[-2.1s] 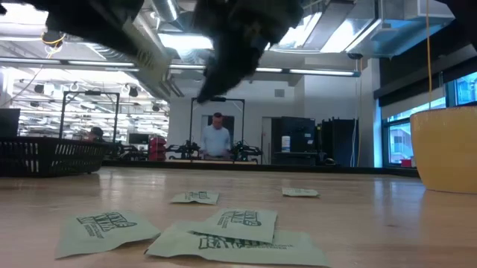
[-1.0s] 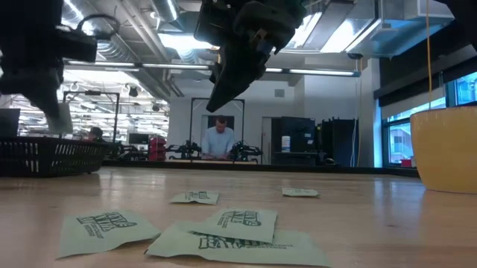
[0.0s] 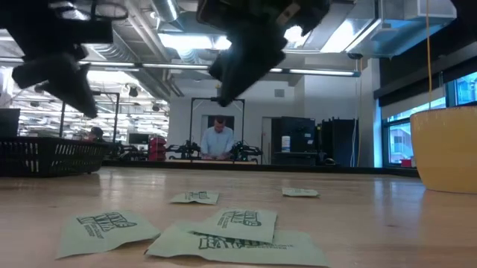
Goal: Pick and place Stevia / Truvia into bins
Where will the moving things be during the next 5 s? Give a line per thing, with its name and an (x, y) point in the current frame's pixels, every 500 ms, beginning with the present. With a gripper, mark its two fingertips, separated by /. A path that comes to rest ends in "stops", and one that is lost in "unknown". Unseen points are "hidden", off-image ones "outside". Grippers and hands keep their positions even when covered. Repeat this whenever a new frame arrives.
green stevia packet: (300, 192) (300, 192) (301, 192) (302, 192) (303, 191) (304, 189) (237, 108) (187, 30) (164, 27) (164, 55) (157, 82)
robot's left gripper: (95, 113)/(94, 115) (157, 54)/(151, 50) (171, 32)/(165, 28) (171, 31)/(165, 29) (171, 31)/(165, 30) (171, 31)/(165, 30) (164, 40)/(158, 39) (164, 32)/(145, 32) (169, 32)/(156, 32) (164, 31)/(163, 31) (149, 90)/(149, 91)
robot's right gripper: (228, 94)/(223, 98) (263, 110)/(259, 113) (300, 154)/(298, 154) (313, 190)/(311, 187) (321, 206)/(319, 204) (313, 199)/(313, 199) (254, 122)/(253, 122) (197, 40)/(197, 40) (171, 26)/(171, 26) (186, 38)/(184, 42) (223, 85)/(219, 91)

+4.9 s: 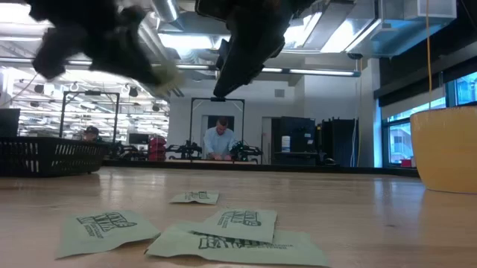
green stevia packet: (165, 78) (128, 100) (91, 121) (85, 129) (80, 136) hidden hidden hidden hidden hidden hidden
robot's left gripper: (161, 80)/(160, 80) (101, 112)/(100, 113) (80, 120)/(80, 120) (69, 126)/(69, 126) (60, 135)/(60, 136) (68, 127)/(67, 132) (86, 112)/(86, 115) (138, 88)/(137, 87) stops
robot's right gripper: (223, 85)/(220, 92) (221, 84)/(217, 90) (218, 82)/(215, 89) (218, 82)/(215, 89) (218, 82)/(214, 89) (213, 79)/(210, 86) (231, 82)/(226, 89) (200, 114)/(195, 116) (201, 172)/(198, 170) (212, 212)/(208, 208) (212, 213)/(212, 213)

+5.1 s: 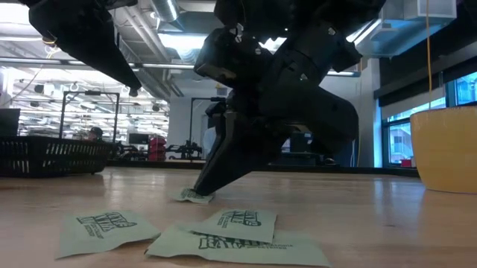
green stevia packet: (194, 196) (185, 104) (178, 28) (175, 21) (172, 14) (129, 70) (90, 114) (70, 132) hidden hidden hidden
robot's left gripper: (140, 86)/(139, 86) (150, 77)/(148, 79) (169, 38)/(157, 41) (172, 14)/(159, 14) (167, 9)/(166, 9) (159, 62)/(159, 62) (92, 110)/(92, 110) (81, 128)/(81, 128) (71, 137)/(70, 140) (75, 128)/(74, 132) (149, 116)/(148, 116)
robot's right gripper: (211, 212)/(211, 212) (201, 115)/(201, 115) (187, 33)/(187, 33) (177, 22)/(177, 22) (176, 21)/(175, 22) (215, 97)/(211, 103) (219, 102)/(214, 108) (219, 102)/(214, 108) (219, 102)/(215, 108) (218, 95)/(212, 102) (242, 71)/(226, 80)

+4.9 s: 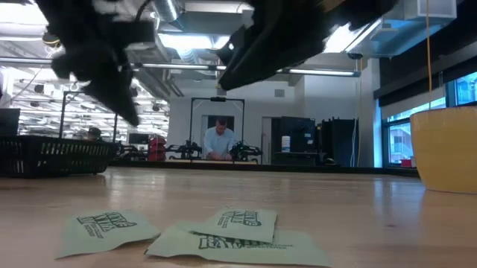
green stevia packet: (239, 224) (239, 224) (226, 222) (217, 212) (221, 203) (228, 201) (227, 173) (212, 107) (198, 41) (196, 31) (197, 30)
green stevia packet: (103, 232) (103, 232) (97, 232) (93, 232) stops
green stevia packet: (236, 245) (236, 245) (225, 244) (219, 243) stops
robot's left gripper: (135, 124)/(134, 125) (167, 96)/(165, 95) (167, 96)/(165, 95) (167, 96)/(164, 96) (167, 96)/(164, 96) (167, 96)/(164, 96) (167, 96)/(165, 95) (175, 87)/(170, 89) (197, 54)/(186, 58) (193, 28)/(184, 34) (190, 22)/(188, 24)
robot's right gripper: (237, 74)/(223, 82) (243, 133)/(223, 133) (249, 217)/(237, 212) (239, 228)/(232, 221) (251, 231)/(245, 226) (247, 228)/(246, 227) (252, 161)/(252, 161) (232, 70)/(232, 70) (208, 36)/(208, 36) (207, 43)/(207, 43) (205, 39)/(205, 39)

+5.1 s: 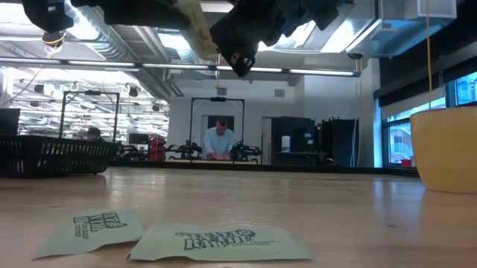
green stevia packet: (197, 30) (157, 80) (112, 112) (86, 128) (80, 138) hidden hidden hidden hidden hidden hidden
green stevia packet: (93, 232) (93, 232) (93, 232) (93, 232) (93, 232) (93, 232) (93, 232) (93, 232) (89, 233) (104, 223) (121, 150)
robot's left gripper: (189, 23)/(188, 24) (168, 67)/(167, 67) (108, 108)/(108, 108) (83, 123)/(83, 123) (70, 133)/(69, 136) (90, 117)/(90, 122) (150, 86)/(141, 82) (143, 82)/(118, 76) (130, 184)/(99, 190) (114, 209)/(97, 213) (99, 153)/(99, 153)
robot's right gripper: (205, 39)/(205, 40) (244, 109)/(243, 114) (247, 111)/(245, 116) (247, 111)/(245, 116) (248, 112)/(245, 116) (243, 104)/(238, 108) (257, 97)/(248, 102) (272, 104)/(262, 109) (281, 109)/(270, 114) stops

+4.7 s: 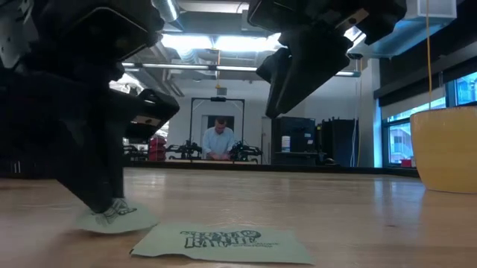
green stevia packet: (116, 217) (125, 106) hidden hidden hidden hidden hidden hidden hidden hidden hidden
green stevia packet: (223, 243) (223, 243) (223, 243) (223, 243) (223, 243) (223, 243) (223, 243) (223, 243) (217, 241) (182, 195) (140, 130)
robot's left gripper: (105, 211)/(102, 212) (125, 108)/(125, 108) (89, 107)/(89, 107) (61, 133)/(62, 133) (56, 137)/(58, 138) (82, 118)/(85, 119) (159, 87)/(160, 85) (154, 72)/(151, 68) (147, 58)/(143, 53) (146, 59)/(142, 55) (137, 56)/(130, 53)
robot's right gripper: (281, 109)/(270, 114) (279, 108)/(269, 113) (276, 107)/(266, 112) (276, 107)/(266, 112) (276, 107)/(265, 112) (274, 105)/(262, 109) (262, 84)/(247, 88) (259, 91)/(231, 103) (266, 266)/(245, 248) (229, 237)/(229, 236) outside

